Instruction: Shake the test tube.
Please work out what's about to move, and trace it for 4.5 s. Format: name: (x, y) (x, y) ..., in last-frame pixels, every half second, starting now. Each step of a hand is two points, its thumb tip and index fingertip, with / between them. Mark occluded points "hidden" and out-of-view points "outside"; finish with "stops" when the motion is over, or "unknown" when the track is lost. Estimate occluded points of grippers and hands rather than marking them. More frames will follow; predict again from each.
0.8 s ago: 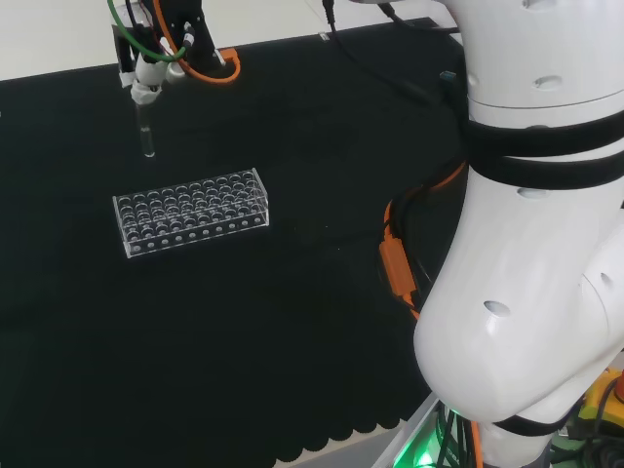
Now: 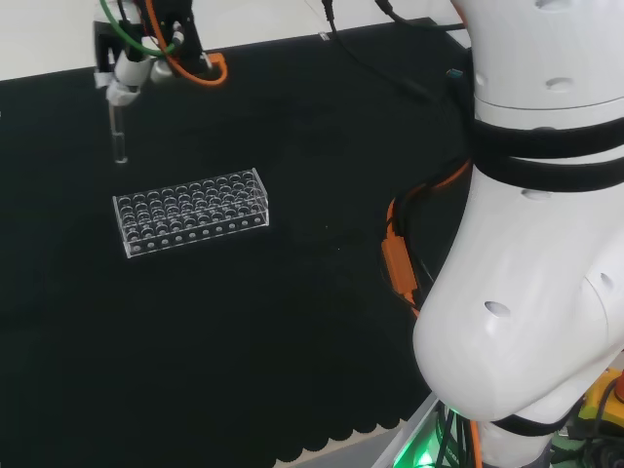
clear glass test tube: (117, 127) (136, 123) (171, 113) (230, 92) (194, 100) (114, 114) (153, 123) (193, 115) (147, 122) (151, 122)
five-fingered robot hand: (118, 98)/(105, 82) (135, 96)/(121, 80) (168, 87)/(154, 72) (225, 70)/(213, 55) (192, 76)/(181, 59) (117, 84)/(106, 66) (150, 95)/(138, 79) (187, 91)/(175, 76) (148, 93)/(136, 77) (150, 93)/(137, 77)

